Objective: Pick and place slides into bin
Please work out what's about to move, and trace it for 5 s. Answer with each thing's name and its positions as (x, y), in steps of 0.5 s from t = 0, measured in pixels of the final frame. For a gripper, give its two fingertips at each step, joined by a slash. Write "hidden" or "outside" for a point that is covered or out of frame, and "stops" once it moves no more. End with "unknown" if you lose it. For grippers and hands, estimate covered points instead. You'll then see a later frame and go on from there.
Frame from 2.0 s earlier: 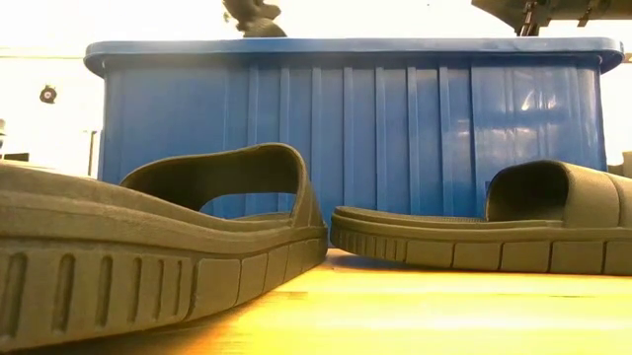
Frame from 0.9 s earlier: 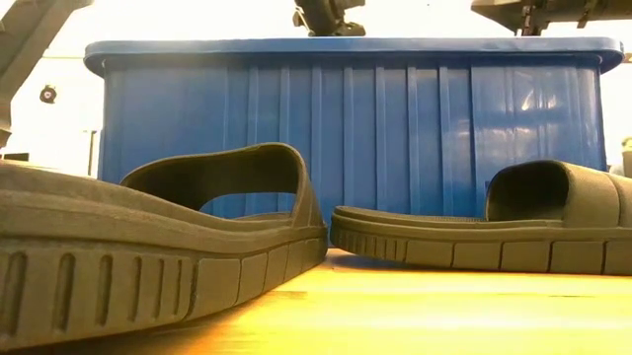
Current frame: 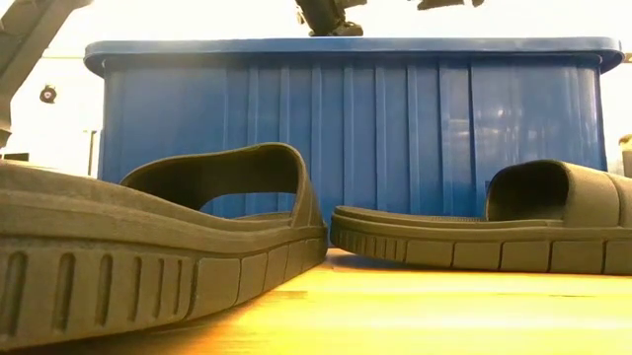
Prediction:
black slide sandal: hidden hidden (350, 59) (351, 54) (359, 48) (365, 46) (367, 44) (369, 41) (371, 36) (372, 27) (373, 17)
left gripper: (338, 97)/(350, 95) (341, 85)/(347, 83) (354, 47)/(359, 45) (355, 42)/(361, 40) (360, 37)/(366, 35) (364, 36)/(370, 35) outside outside outside outside outside
right gripper: outside (393, 27)/(410, 35) (374, 11)/(381, 34) (371, 19)/(386, 39) (370, 15)/(384, 43) (371, 17)/(383, 43) (374, 23)/(383, 41) (377, 29)/(383, 39) (379, 29)/(382, 36) (379, 20)/(380, 30) (379, 11)/(378, 24)

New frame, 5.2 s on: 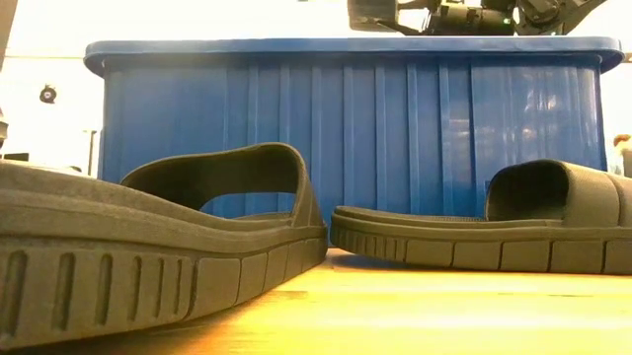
black slide sandal: (373, 14) (373, 14) (372, 15) (365, 17) (316, 19) (333, 20) (349, 16) (363, 8) (369, 6) (373, 5) (381, 4)
left gripper: outside (362, 12)/(368, 0) (362, 12)/(367, 0) (353, 8)/(357, 1) (318, 7)/(323, 0) (335, 13)/(340, 6) (350, 12)/(354, 5) (360, 5)/(364, 0) (365, 4)/(369, 0) (368, 3)/(372, 0) outside
right gripper: (379, 8)/(377, 22) (379, 11)/(377, 23) (380, 12)/(377, 24) (383, 2)/(379, 26) (387, 4)/(390, 43) outside outside outside outside outside outside

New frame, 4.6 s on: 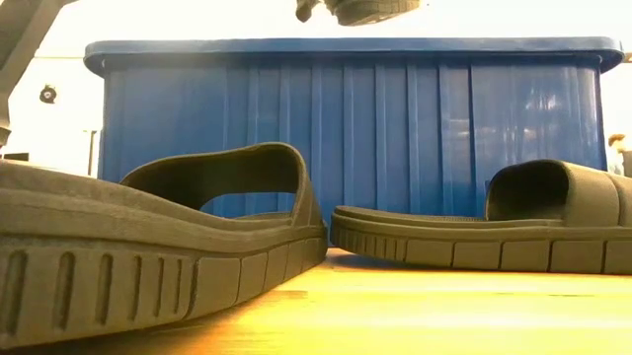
black slide sandal: (373, 5) (383, 3) (393, 1) (403, 0) (411, 0) (414, 2) (422, 9) (431, 17) hidden hidden hidden
right gripper: outside outside outside outside outside outside outside (425, 3)/(433, 8) (422, 53)/(430, 57) (406, 106)/(414, 108) (403, 129)/(414, 132)

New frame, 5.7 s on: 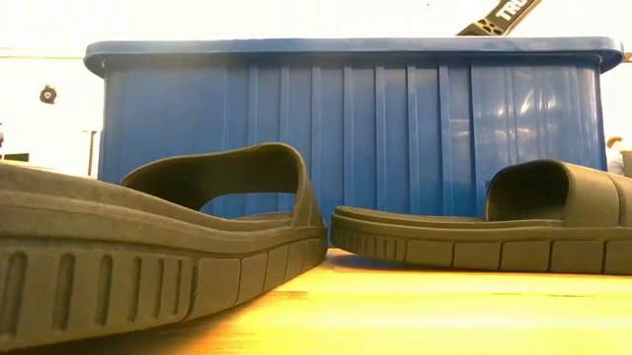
right gripper: (400, 163)/(415, 165) (402, 152)/(428, 153) (405, 141)/(440, 141) (405, 130)/(444, 130) (404, 118)/(442, 118) (392, 96)/(430, 96) (389, 86)/(428, 86) (399, 68)/(439, 68) (431, 32)/(474, 24) outside (433, 15)/(468, 0)

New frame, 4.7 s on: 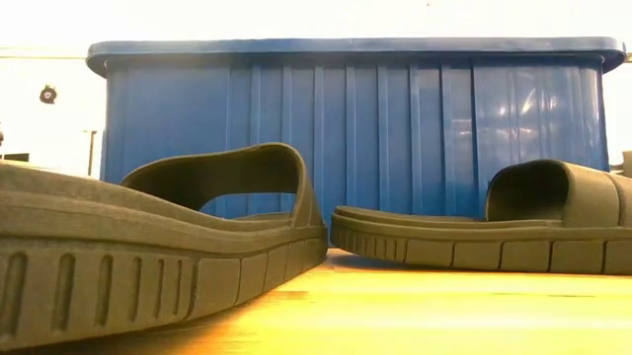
black slide sandal: (509, 225) (509, 225) (509, 225) (509, 225) (509, 225) (509, 225) (509, 225) (510, 224) (522, 222) (533, 185) (533, 106)
right gripper: outside (434, 15)/(468, 1) (441, 17)/(474, 21) (448, 19)/(479, 42) (458, 34)/(492, 65) (475, 82)/(524, 98) (493, 130)/(556, 132) (511, 177)/(582, 165) (551, 195)/(601, 177) (585, 198)/(618, 177) outside

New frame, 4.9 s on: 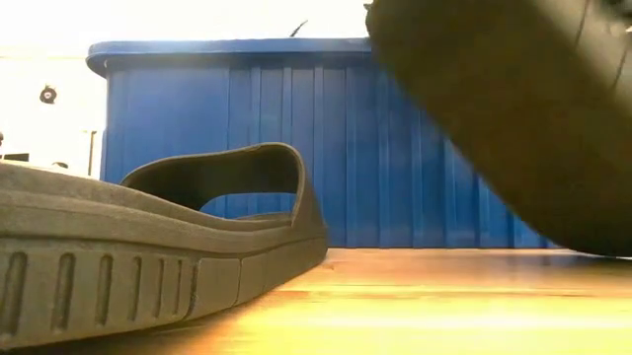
black slide sandal: (533, 106) hidden hidden (325, 18) (331, 35) hidden hidden hidden hidden hidden hidden
right gripper: outside outside outside outside (331, 51)/(341, 51) (329, 105)/(338, 105) (323, 133)/(334, 134) (319, 154)/(330, 155) (318, 164)/(332, 166) (318, 173)/(336, 175) (326, 176)/(355, 177)

